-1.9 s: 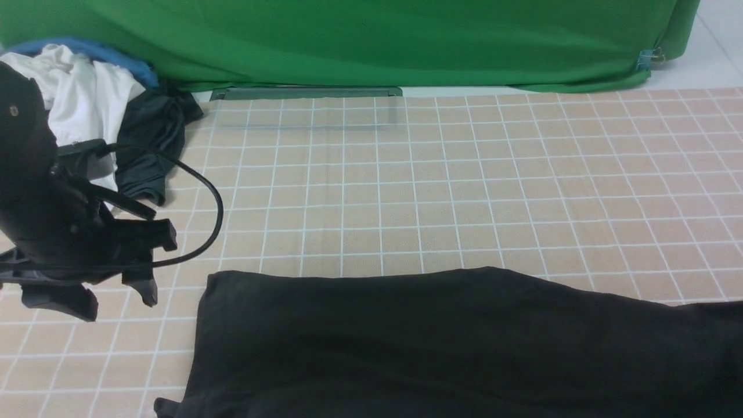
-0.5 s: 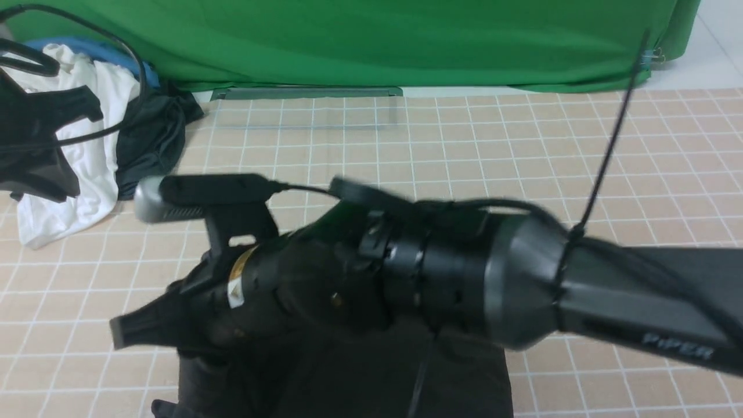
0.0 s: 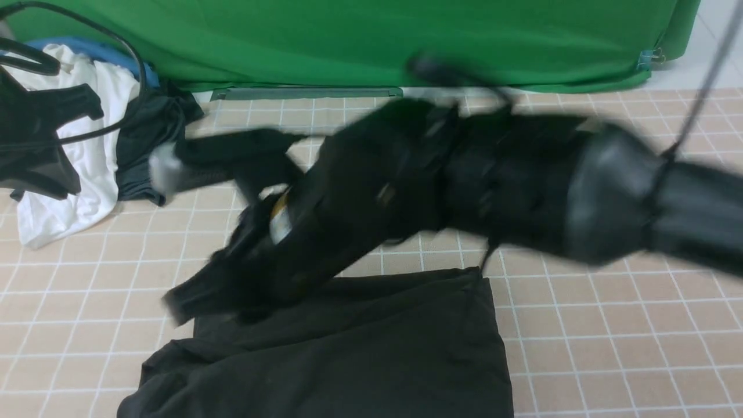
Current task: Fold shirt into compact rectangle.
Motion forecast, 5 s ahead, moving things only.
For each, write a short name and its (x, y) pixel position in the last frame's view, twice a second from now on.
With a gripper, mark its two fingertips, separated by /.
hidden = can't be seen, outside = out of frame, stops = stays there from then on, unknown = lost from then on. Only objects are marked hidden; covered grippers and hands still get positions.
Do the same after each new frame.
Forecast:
robot's left gripper: (64, 185)/(67, 184) (64, 184)/(68, 183) (65, 170)/(69, 169) (65, 135)/(68, 134) (61, 150)/(65, 149) (58, 109)/(62, 108) (56, 111)/(60, 111) (59, 125)/(62, 125) (69, 185)/(73, 184) (117, 321)/(121, 320) (164, 335)/(180, 330)
robot's right gripper: (212, 308)/(239, 299) (562, 127)/(566, 125) outside outside outside outside outside stops

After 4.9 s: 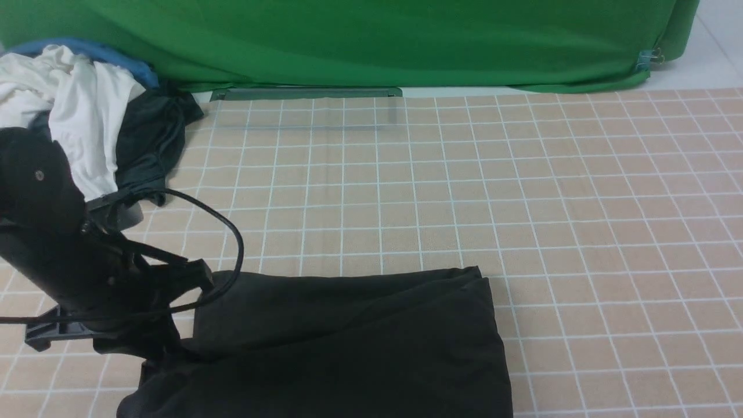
dark grey shirt: (341, 353) (341, 353) (342, 351) (340, 332) (339, 328) (339, 330) (339, 330) (341, 329) (367, 332) (380, 329) (380, 329)
robot's left gripper: (162, 349)/(171, 346) (181, 309)/(230, 292) (224, 299)/(233, 297) (252, 234)/(254, 233) (237, 214)/(252, 208) (294, 238)/(303, 237) (440, 401)/(469, 407) outside (515, 411)/(522, 412) (525, 376)/(555, 379) (368, 198)/(374, 200)

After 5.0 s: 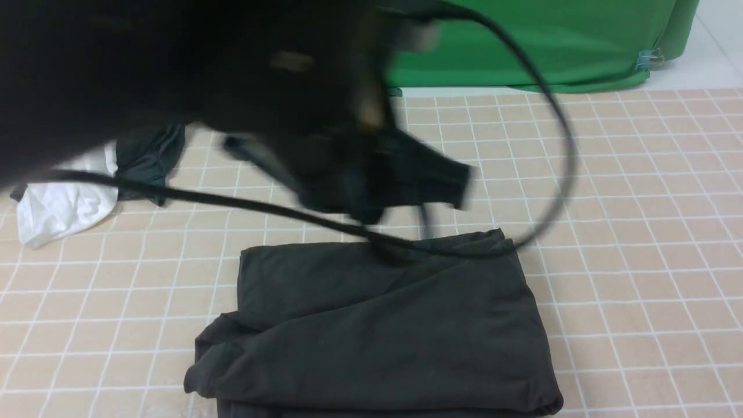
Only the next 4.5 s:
robot's left gripper: (368, 198)/(374, 200) (297, 306)/(299, 307) (215, 201)/(217, 202) (192, 199)/(194, 200) (87, 221)/(89, 221) (26, 344)/(28, 343) (47, 365)/(49, 365) stops

